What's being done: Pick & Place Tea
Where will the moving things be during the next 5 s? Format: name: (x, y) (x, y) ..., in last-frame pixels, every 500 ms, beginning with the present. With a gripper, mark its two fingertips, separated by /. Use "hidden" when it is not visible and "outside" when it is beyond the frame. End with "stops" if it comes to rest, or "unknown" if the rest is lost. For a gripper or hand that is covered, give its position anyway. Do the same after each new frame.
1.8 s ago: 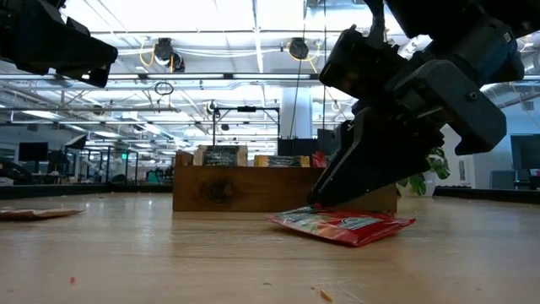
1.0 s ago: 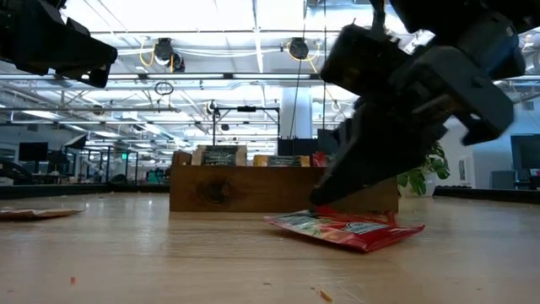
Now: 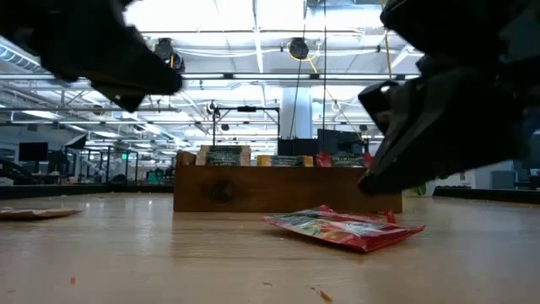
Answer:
red strawberry tea packet: (344, 229) (303, 233) (338, 236) (369, 236) (371, 235) (355, 228) (335, 219) (315, 210) (254, 202) (227, 73) (257, 62)
red strawberry tea packet: (351, 216) (347, 219) (360, 220) (368, 220) stops
robot's left gripper: (182, 84)/(181, 83) (278, 159)/(278, 140) (265, 223)/(269, 209) (262, 225)/(263, 207) (251, 233)/(260, 197) (246, 239)/(256, 207) (256, 225)/(262, 196) (275, 197)/(279, 173) (246, 178)/(246, 177) (187, 37)/(186, 36) (252, 67)/(252, 67)
robot's right gripper: (358, 185)/(357, 185) (339, 270)/(339, 270) (349, 233)/(349, 233) (353, 180)/(353, 180) (438, 217)/(438, 217) (403, 266)/(403, 266) (387, 271)/(387, 271) (376, 265)/(376, 265) (354, 221)/(353, 221) outside outside/(288, 9)

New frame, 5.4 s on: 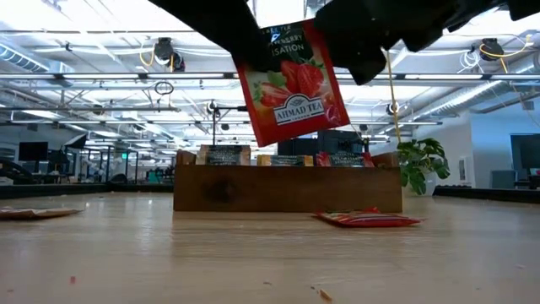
red strawberry tea packet: (290, 83) (310, 83) (329, 83) (344, 94) (345, 147) (346, 155) (346, 164) (347, 171) stops
beige vanilla cinnamon tea packet: (32, 214) (32, 214) (32, 214) (32, 214) (32, 214) (32, 214) (32, 214) (32, 214) (32, 214) (29, 214) (20, 218)
robot's left gripper: (268, 65)/(268, 65) (271, 68)/(271, 68) (259, 63)/(247, 60) outside outside outside outside outside outside (22, 184)/(7, 192) (26, 241)/(7, 253)
robot's right gripper: (299, 24)/(291, 52) (297, 49)/(295, 53) (307, 82)/(307, 82) (358, 69)/(358, 69) (352, 125)/(352, 125) (348, 141)/(348, 141) (342, 115)/(342, 123) (332, 42)/(326, 54) (217, 75)/(217, 76) (187, 134)/(188, 134) (192, 140)/(192, 140)

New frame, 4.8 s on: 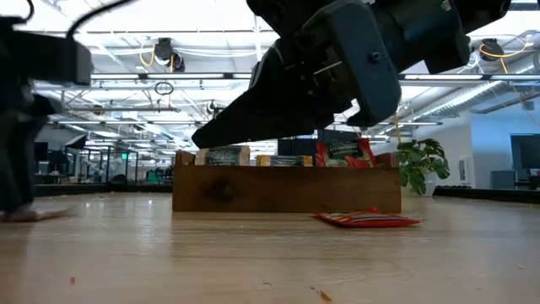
beige vanilla cinnamon tea packet: (25, 215) (12, 222) (9, 228) (13, 232) (11, 232) (3, 229) (4, 227) (10, 224) (34, 220) (57, 217) hidden
robot's left gripper: (28, 208)/(14, 216) outside (24, 194)/outside outside outside outside outside outside outside (18, 217)/outside outside
robot's right gripper: (191, 139)/(191, 139) (193, 142)/(193, 142) (192, 142)/(192, 142) (164, 147)/(164, 147) (20, 165)/(20, 165) (70, 267)/(70, 267) outside outside (112, 296)/(112, 296) (103, 278)/(103, 278) (105, 230)/(105, 230)

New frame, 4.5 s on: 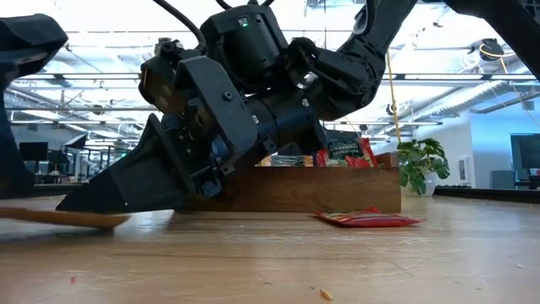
robot's left gripper: (18, 217)/outside outside outside outside outside outside outside outside outside outside outside
robot's right gripper: (103, 278)/(103, 278) (105, 230)/(105, 230) outside outside outside outside outside outside outside outside outside

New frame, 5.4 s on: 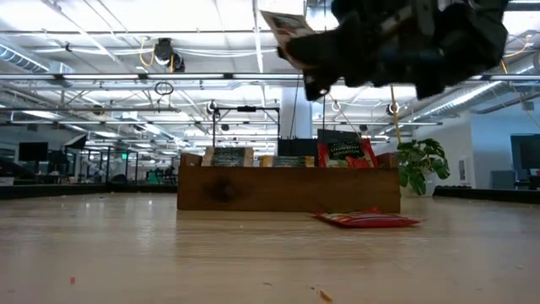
beige vanilla cinnamon tea packet: (294, 40) (314, 50) (334, 61) (327, 61) (300, 58) (289, 54) (282, 59) (281, 65) (283, 71) (280, 75) (276, 80)
robot's left gripper: outside (197, 55)/(198, 55) outside (243, 26)/(240, 23) (168, 14)/(163, 10) (199, 40)/(190, 30) (254, 65)/(248, 45) (263, 69)/(262, 57) (261, 64)/(260, 64) (258, 74)/(258, 74) (252, 78)/(252, 78)
robot's right gripper: (276, 43)/(275, 44) (302, 75)/(302, 76) (313, 75)/(312, 76) (320, 67)/(320, 68) (270, 74)/(270, 74) (267, 67)/(266, 67) (262, 71)/(262, 71) (258, 81)/(258, 81) (259, 87)/(259, 87) (275, 123)/(274, 127) (301, 49)/(299, 61)

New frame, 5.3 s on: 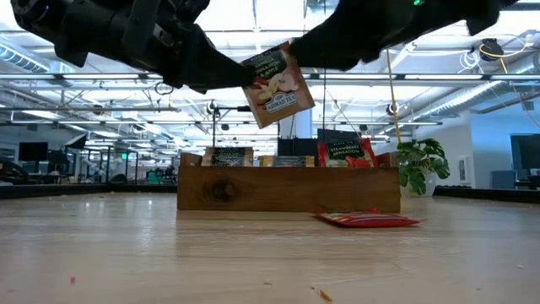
beige vanilla cinnamon tea packet: (277, 84) (272, 91) (267, 100) (241, 121) (221, 140) (226, 149) (225, 162) (217, 173) stops
robot's left gripper: (255, 78)/(255, 78) (253, 84)/(253, 84) (238, 107)/(236, 109) (189, 49)/(181, 48) (174, 40)/(166, 40) (175, 36)/(169, 35) (175, 35)/(169, 34) (175, 35)/(169, 35) (175, 35)/(169, 34) (173, 36)/(164, 34) (170, 32)/(155, 25)
robot's right gripper: (283, 49)/(283, 59) (264, 66)/(265, 70) (264, 73)/(264, 73) (254, 61)/(254, 61) (222, 117)/(222, 117) (227, 117)/(227, 117) (230, 133)/(230, 133) (223, 151)/(223, 151) (221, 157)/(229, 158) (237, 92)/(245, 93) (388, 35)/(354, 51)

